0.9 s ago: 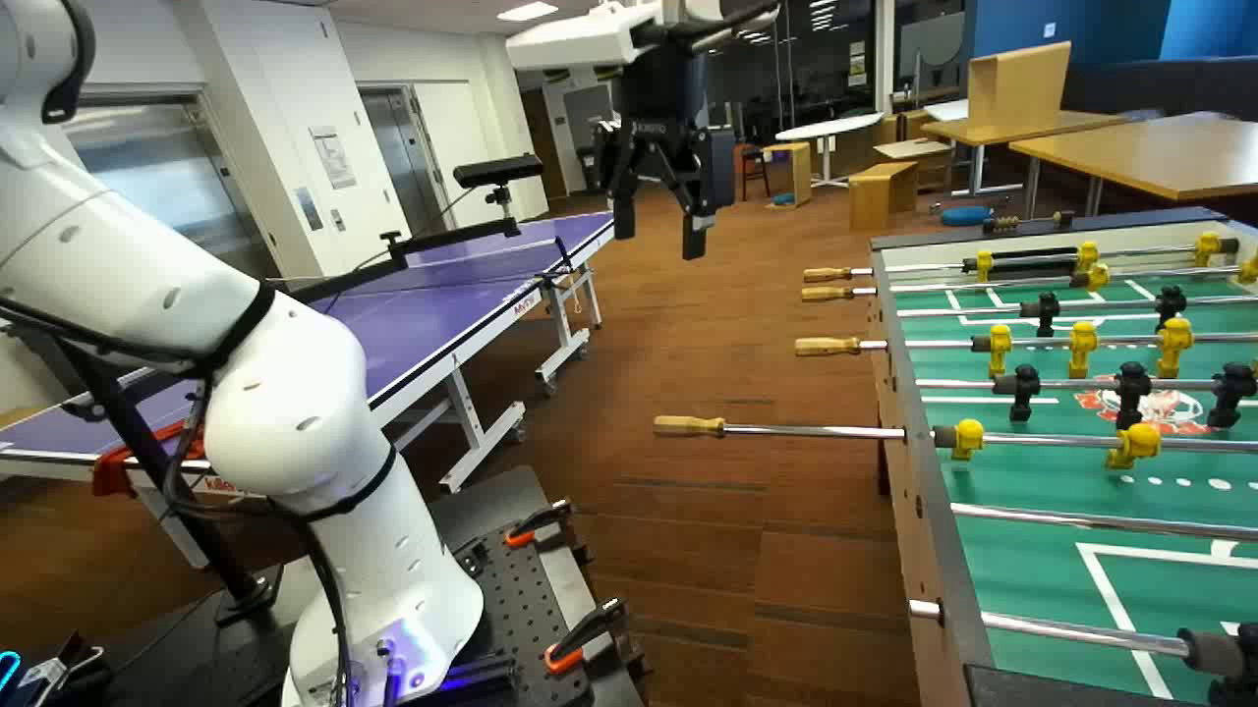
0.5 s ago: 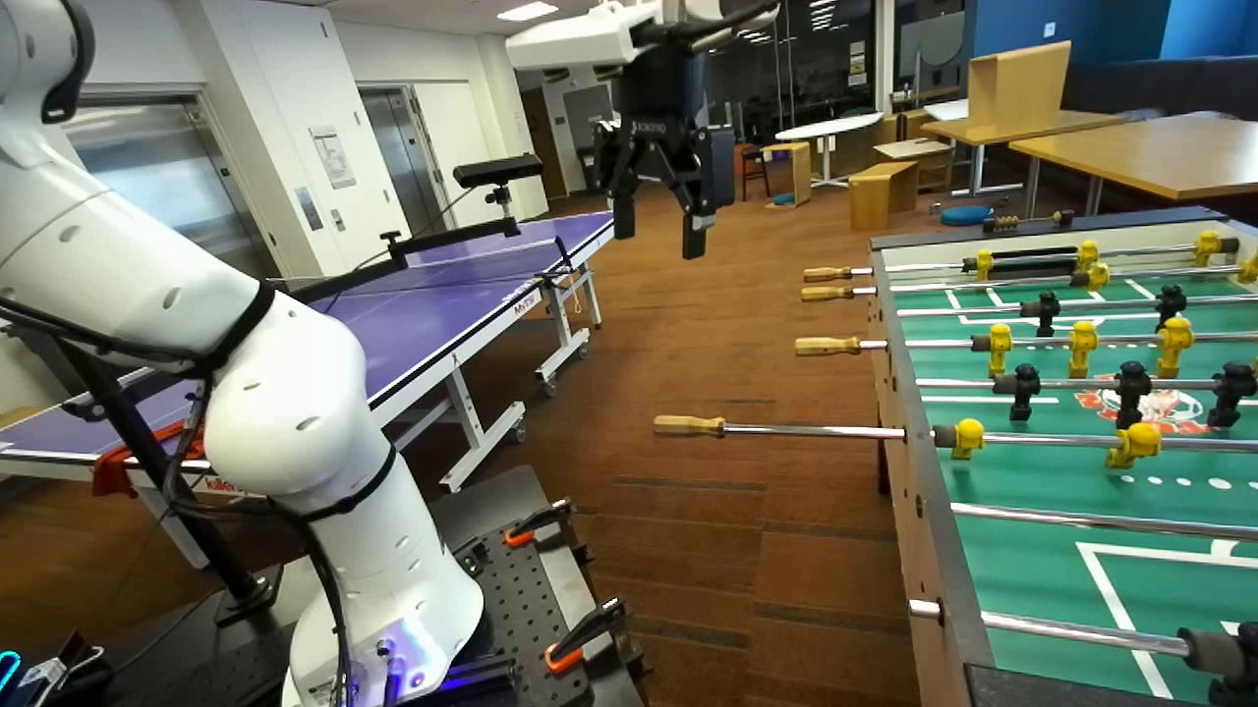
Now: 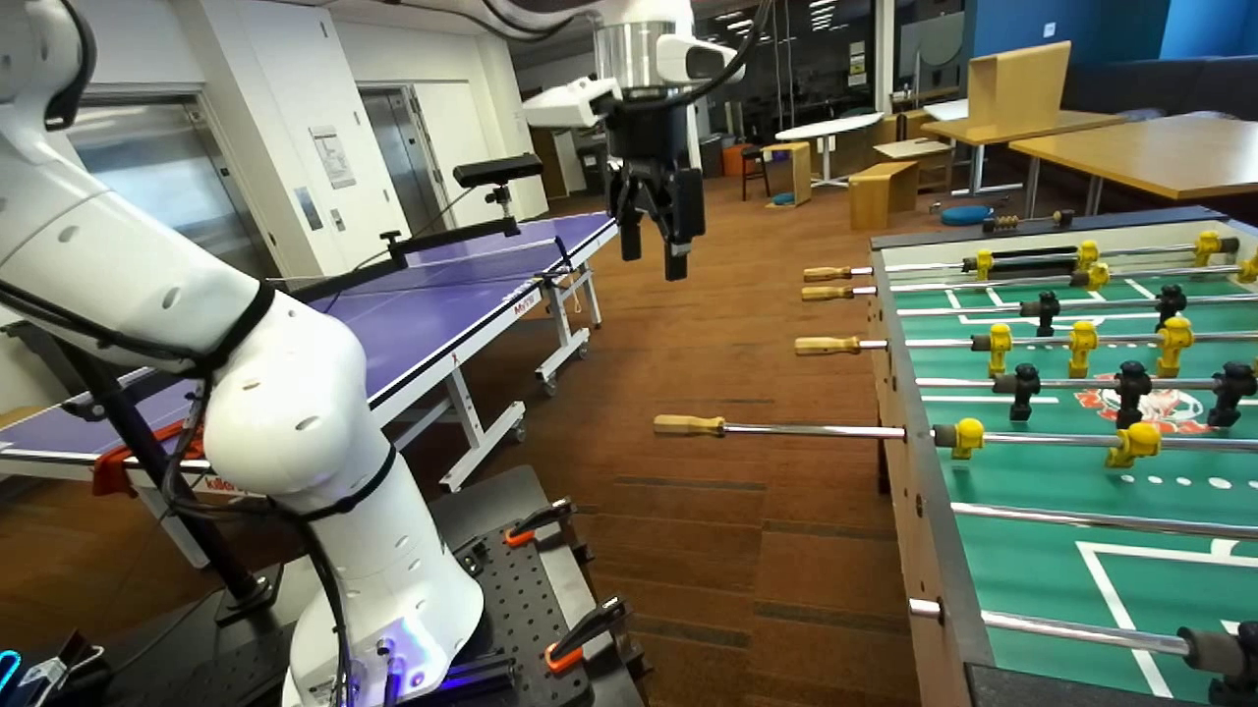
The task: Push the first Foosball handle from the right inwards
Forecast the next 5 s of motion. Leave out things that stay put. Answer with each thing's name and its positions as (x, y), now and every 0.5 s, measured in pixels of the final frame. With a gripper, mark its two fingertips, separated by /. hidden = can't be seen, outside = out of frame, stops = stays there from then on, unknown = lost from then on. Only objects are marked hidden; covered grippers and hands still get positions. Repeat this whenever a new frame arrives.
gripper: (678, 276)/(635, 259) (648, 333)/(631, 308) (642, 362)/(635, 335) (644, 368)/(640, 339) (660, 395)/(662, 360) (661, 417)/(667, 382) (662, 435)/(671, 401) (671, 442)/(681, 408) (671, 439)/(679, 406) (673, 439)/(681, 408) (677, 441)/(682, 422)

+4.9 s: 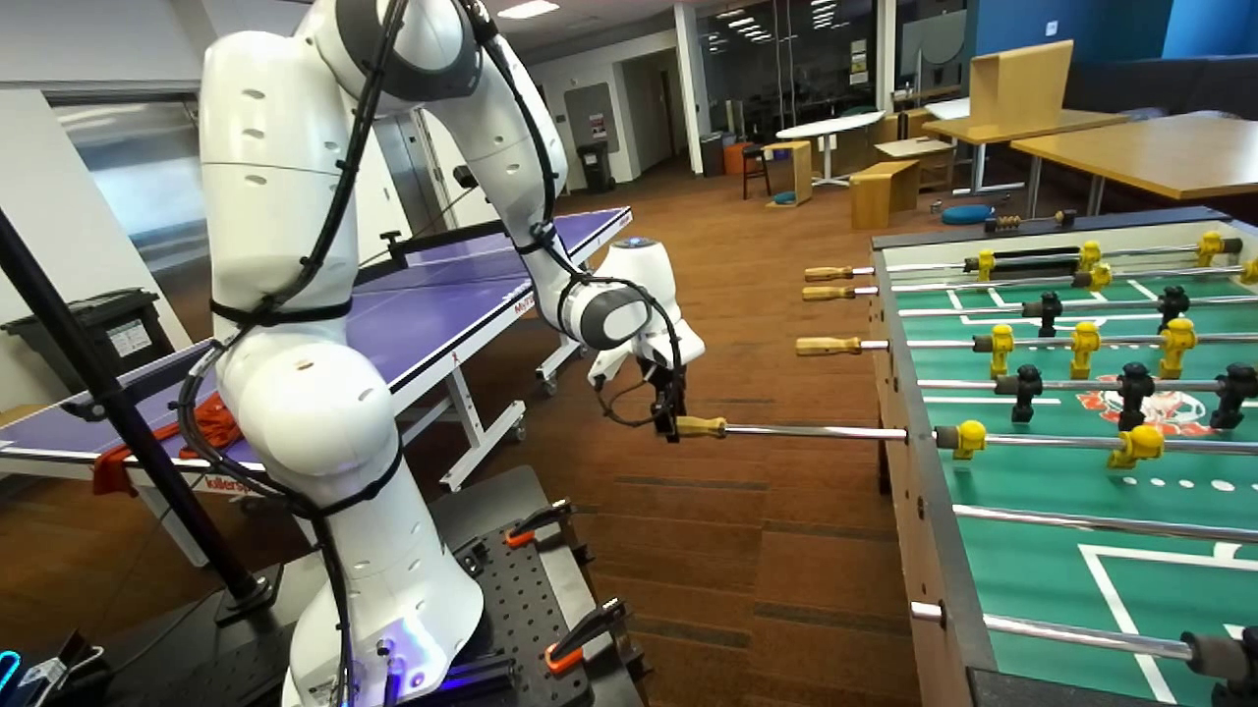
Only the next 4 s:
wooden foosball handle: (690, 424) (692, 424) (720, 425) (751, 426) (777, 428) (803, 429) (825, 430) stops
gripper: (676, 439)/(682, 415) (679, 443)/(683, 429) (695, 443)/(699, 429) (737, 445)/(740, 431) (790, 449)/(791, 434) (813, 450)/(813, 435) (833, 441)/(834, 415) (821, 405)/(821, 368) (782, 380)/(782, 343)

